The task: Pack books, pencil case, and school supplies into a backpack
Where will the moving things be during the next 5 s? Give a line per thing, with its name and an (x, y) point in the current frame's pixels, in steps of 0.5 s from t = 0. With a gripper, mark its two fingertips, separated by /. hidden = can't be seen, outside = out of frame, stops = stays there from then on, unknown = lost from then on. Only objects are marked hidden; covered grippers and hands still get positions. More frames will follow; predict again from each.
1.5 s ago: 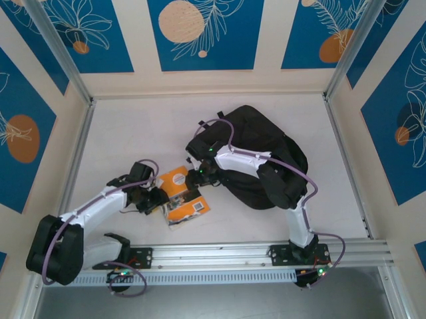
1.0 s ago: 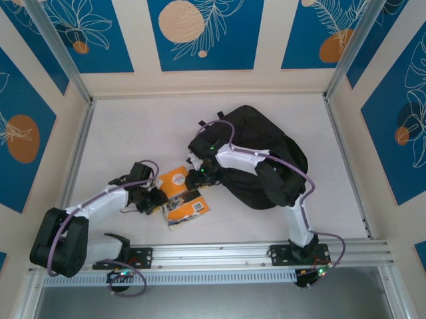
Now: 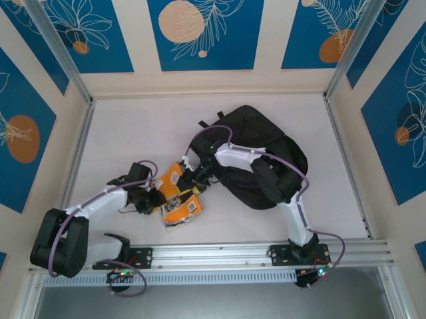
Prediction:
orange book: (176, 195) (183, 182) (190, 168) (195, 156) (195, 152) (195, 148) (194, 141) (192, 130) (191, 128) (191, 130) (190, 132)
left gripper: (165, 201)/(155, 211) (173, 185)/(166, 193) (182, 168)/(176, 176) (188, 155)/(184, 161) (188, 154)/(185, 160) (188, 153)/(185, 159) (189, 148)/(186, 153) (188, 139)/(186, 144) stops
right gripper: (179, 189)/(195, 193) (186, 179)/(199, 183) (194, 168)/(203, 172) (201, 159)/(207, 164) (205, 158)/(211, 165) (209, 157)/(216, 166) (211, 150)/(217, 163) (207, 139)/(213, 153) (205, 137)/(210, 148) (205, 141)/(210, 152) (204, 146)/(210, 156)

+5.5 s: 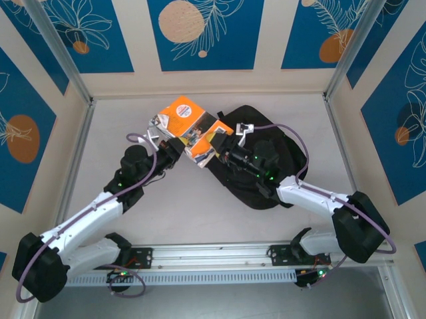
orange book: (191, 131) (202, 130) (278, 128) (343, 129) (350, 136) (343, 136) (325, 146) (304, 158) (289, 158) (275, 159) (271, 156)
left gripper: (188, 140)/(186, 145) (198, 139)/(194, 147) (242, 165)/(235, 172) (280, 193)/(271, 199) (288, 204)/(282, 207) (271, 177)/(266, 181) (253, 150)/(249, 153) (247, 138)/(243, 141) (246, 137)/(242, 140) stops
right gripper: (206, 137)/(212, 149) (216, 138)/(219, 145) (281, 141)/(284, 146) (338, 144)/(341, 147) (339, 149)/(342, 153) (331, 152)/(334, 156) (318, 163)/(320, 168) (303, 172)/(304, 179) (291, 168)/(293, 175) (280, 164)/(281, 171) (277, 159)/(278, 166)

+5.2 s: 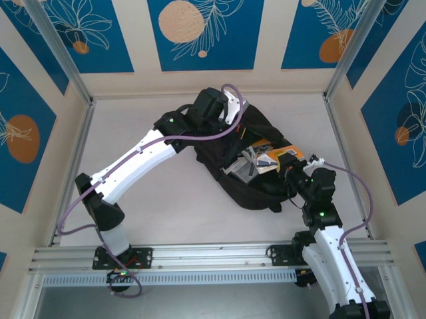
orange book: (272, 154) (265, 159) (251, 153) hidden hidden hidden hidden hidden hidden hidden hidden
black backpack: (246, 156) (246, 156) (245, 156) (241, 148) stops
left gripper: (243, 136)/(239, 138) (248, 138)/(244, 140) (250, 140)/(246, 142) (252, 140)/(248, 142) (254, 145)/(247, 151) (257, 152)/(247, 160) (244, 148)/(234, 154) (215, 134)/(210, 142) (186, 147)/(171, 161) (180, 149)/(166, 166) (184, 150)/(170, 165)
right gripper: (278, 157)/(279, 164) (271, 163)/(272, 169) (258, 153)/(260, 160) (244, 142)/(245, 150) (259, 150)/(261, 160) (279, 161)/(283, 172) (274, 158)/(277, 170) (258, 155)/(262, 167) (210, 161)/(217, 171) (207, 167)/(222, 179) (207, 170)/(224, 182)

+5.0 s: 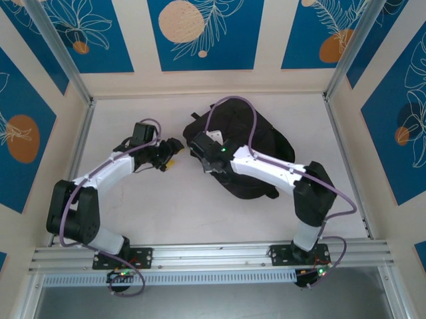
left gripper: (184, 150)/(170, 165) (199, 149)/(186, 163) (206, 153)/(197, 162) (206, 154)/(202, 158) (205, 155)/(202, 158) (204, 150)/(195, 159) (204, 149)/(195, 159) (206, 151)/(200, 157) (208, 152)/(204, 156) stops
right gripper: (207, 170)/(224, 182) (212, 173)/(219, 179) (219, 169)/(224, 179) (223, 171)/(229, 181) (228, 177)/(235, 188) (231, 181)/(238, 191) (231, 181)/(238, 191) (229, 180)/(237, 189) stops

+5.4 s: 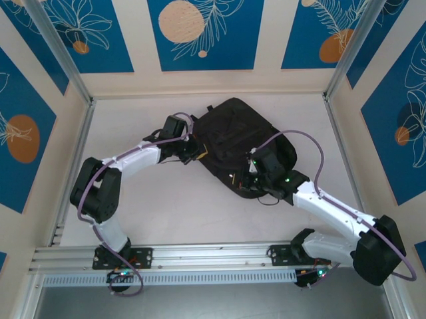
black backpack: (240, 148) (239, 148) (238, 148) (234, 150) (225, 152) (225, 152) (225, 152) (226, 152) (228, 152) stops
left gripper: (207, 152)/(204, 156) (206, 153)/(202, 156) (204, 154)/(201, 157) (199, 148)/(196, 151) (188, 151)/(182, 155) (195, 162)/(190, 166) (197, 167)/(191, 171) (197, 169)/(191, 172) (194, 166)/(190, 170) stops
right gripper: (232, 181)/(236, 185) (235, 181)/(239, 186) (238, 182)/(242, 187) (224, 187)/(229, 191) (198, 181)/(202, 183) (202, 183)/(206, 185) (203, 183)/(207, 185) (205, 183)/(209, 185) (211, 184)/(215, 186) (217, 185)/(221, 186) (221, 188)/(225, 189)

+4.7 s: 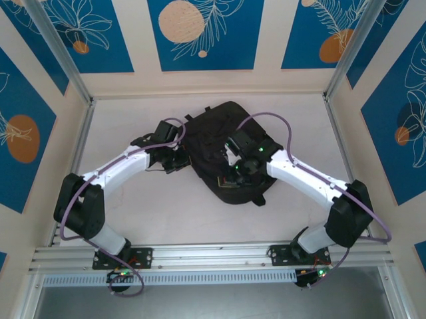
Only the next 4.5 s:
black backpack: (230, 152) (230, 153) (229, 153) (229, 153) (229, 153) (228, 153) (226, 153) (222, 154) (217, 154) (215, 155)
left gripper: (191, 163)/(188, 166) (193, 165)/(189, 167) (200, 164)/(189, 170) (203, 168)/(196, 172) (205, 171)/(198, 175) (204, 172)/(198, 176) (199, 171)/(195, 174) (193, 166)/(189, 169) (185, 162)/(179, 165) (180, 165)/(167, 173)
right gripper: (219, 185)/(223, 187) (222, 189)/(226, 191) (214, 187)/(219, 189) (211, 186)/(216, 188) (210, 185)/(215, 188) (213, 186)/(218, 189) (221, 190)/(226, 192) (213, 190)/(218, 192) (196, 186)/(200, 188) (187, 182)/(192, 184)

